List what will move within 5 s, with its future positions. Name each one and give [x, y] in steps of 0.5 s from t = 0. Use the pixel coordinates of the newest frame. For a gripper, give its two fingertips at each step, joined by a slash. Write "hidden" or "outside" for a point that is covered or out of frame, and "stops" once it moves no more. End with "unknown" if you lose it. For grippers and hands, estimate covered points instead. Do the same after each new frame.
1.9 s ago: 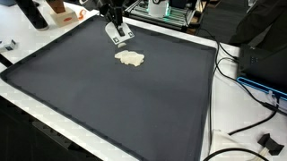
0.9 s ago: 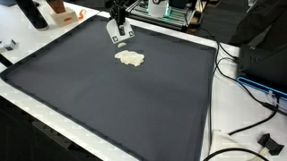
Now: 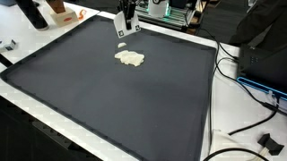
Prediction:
white dough scraper with markers: [127, 24] [124, 22] [122, 19] [120, 17] [117, 14] [120, 17] [120, 22] [120, 25] [117, 25] [114, 23] [117, 26]
gripper: [129, 30]/[129, 30] [126, 28]/[126, 28] [123, 25]/[123, 25] [120, 25]/[120, 25] [117, 20]/[117, 20] [119, 22]/[119, 22] [119, 25]/[119, 26] [119, 28]/[119, 29] [117, 26]/[117, 27] [112, 24]/[112, 24] [115, 27]/[115, 28]

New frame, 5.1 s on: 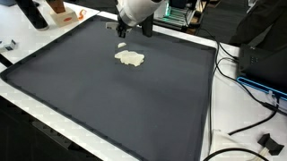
white dough scraper with markers: [119, 27] [123, 31] [124, 32] [124, 31] [124, 27] [124, 26] [124, 26] [122, 27] [121, 29] [121, 35] [117, 41]
gripper: [117, 29]/[117, 29] [122, 33]/[122, 33] [124, 34]/[124, 35] [124, 34]/[125, 34] [124, 31]/[124, 32] [123, 29]/[124, 30] [124, 30]/[124, 31] [122, 31]/[123, 32] [121, 31]/[122, 32] [122, 35]/[123, 35] [119, 43]/[120, 43]

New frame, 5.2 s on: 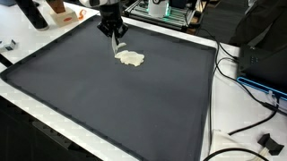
white dough scraper with markers: [115, 43] [117, 50] [117, 50] [117, 51] [117, 51] [117, 54] [117, 56] [117, 56] [117, 57] [116, 54] [115, 52]
small rounded dough piece: [117, 55] [117, 55] [117, 55] [117, 55] [116, 56] [116, 57] [115, 59] [115, 60] [115, 61] [114, 58] [114, 57]
gripper: [116, 44]/[117, 44] [119, 51]/[119, 51] [120, 53]/[121, 53] [119, 53]/[120, 53] [119, 53]/[120, 53] [119, 54]/[120, 54] [118, 58]/[119, 58] [118, 60]/[119, 60] [118, 60]/[119, 59] [117, 55]/[118, 55] [117, 54]/[118, 54]

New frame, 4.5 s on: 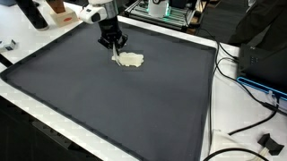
white dough scraper with markers: [116, 53] [115, 52] [116, 49] [116, 47] [116, 45] [115, 41] [115, 33] [115, 24] [116, 20] [114, 20] [109, 21]
gripper: [117, 55]/[118, 55] [117, 54]/[118, 54] [116, 50]/[117, 50] [117, 48]/[117, 48] [118, 47]/[118, 47] [117, 45]/[117, 45] [114, 38]/[115, 38] [116, 27]/[117, 27] [117, 24]/[118, 24] [117, 24]/[117, 24] [108, 25]/[109, 25]

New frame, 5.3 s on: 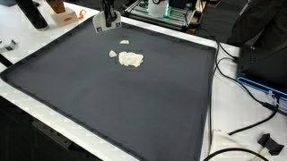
white dough scraper with markers: [107, 22] [112, 24] [115, 28] [117, 31] [116, 32] [112, 32] [111, 31] [112, 31] [112, 32] [114, 35] [116, 36]
gripper: [107, 26]/[108, 26] [112, 27]/[112, 27] [115, 30]/[115, 30] [117, 32]/[116, 32] [115, 33]/[115, 34] [111, 33]/[111, 34] [109, 33]/[109, 34] [111, 33]/[111, 34] [112, 34]/[112, 35] [114, 37]/[114, 38] [117, 39]/[118, 39]

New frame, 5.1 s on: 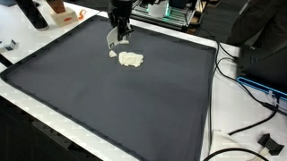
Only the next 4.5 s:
white dough scraper with markers: [117, 37] [119, 37] [122, 38] [122, 39] [124, 39] [124, 41] stops
gripper: [119, 39]/[119, 40] [122, 40]/[123, 41] [125, 41]/[125, 41] [125, 43]/[126, 43] [127, 43]/[127, 43] [128, 43]/[128, 43] [128, 46]/[128, 46] stops

